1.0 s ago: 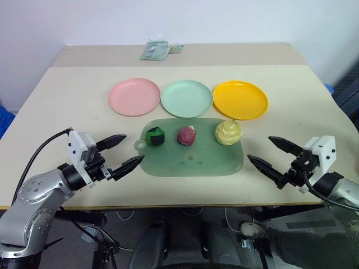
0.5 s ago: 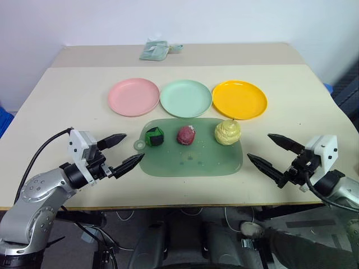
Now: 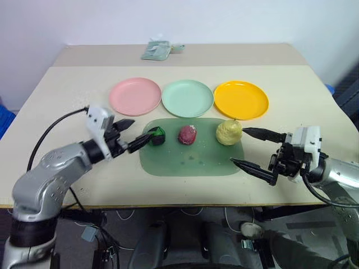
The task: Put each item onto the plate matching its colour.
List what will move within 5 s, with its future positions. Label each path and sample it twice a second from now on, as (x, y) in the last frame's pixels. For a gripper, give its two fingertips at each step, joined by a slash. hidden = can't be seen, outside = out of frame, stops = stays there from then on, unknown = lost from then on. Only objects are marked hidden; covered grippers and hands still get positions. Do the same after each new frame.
green and black toy food: (155, 137) (155, 137) (158, 134) (171, 82) (191, 93) (204, 100) stops
dark pink toy food: (187, 135) (187, 135) (187, 135) (187, 135) (187, 135) (187, 135) (191, 139) (189, 119) (148, 93) (141, 95) (141, 97)
left gripper: (135, 120)/(155, 133) (148, 126)/(165, 138) (157, 129)/(165, 137) (168, 80)/(177, 85) (174, 97)/(187, 106) (182, 119)/(195, 135) (185, 127)/(196, 144) (184, 117)/(193, 124) (141, 92)/(152, 96) (132, 81)/(158, 85) (190, 101)/(206, 114)
right gripper: (242, 129)/(229, 159) (237, 122)/(225, 151) (239, 122)/(225, 151) (243, 110)/(227, 141) (248, 103)/(229, 131) (252, 115)/(234, 141) (273, 141)/(254, 168) (270, 134)/(250, 162) (230, 104)/(212, 132) (223, 98)/(206, 124) (248, 111)/(229, 132)

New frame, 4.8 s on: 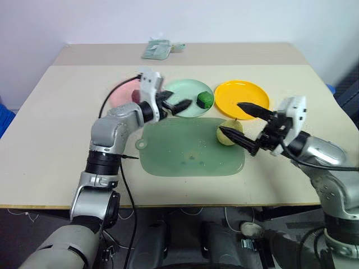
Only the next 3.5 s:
yellow pear: (229, 132) (229, 132) (229, 132) (228, 131) (229, 114) (237, 88) (239, 93) (241, 98)
left gripper: (173, 92)/(192, 101) (214, 115)/(227, 133) (159, 129)/(168, 152) (139, 139)/(147, 166) (139, 139)/(150, 165) (133, 128)/(150, 151) (123, 129)/(144, 148) (114, 129)/(138, 145)
right gripper: (237, 104)/(219, 127) (264, 122)/(243, 139) (244, 113)/(225, 129) (234, 113)/(218, 128) (237, 101)/(220, 112) (245, 80)/(228, 89) (251, 105)/(233, 117) (256, 129)/(238, 144)

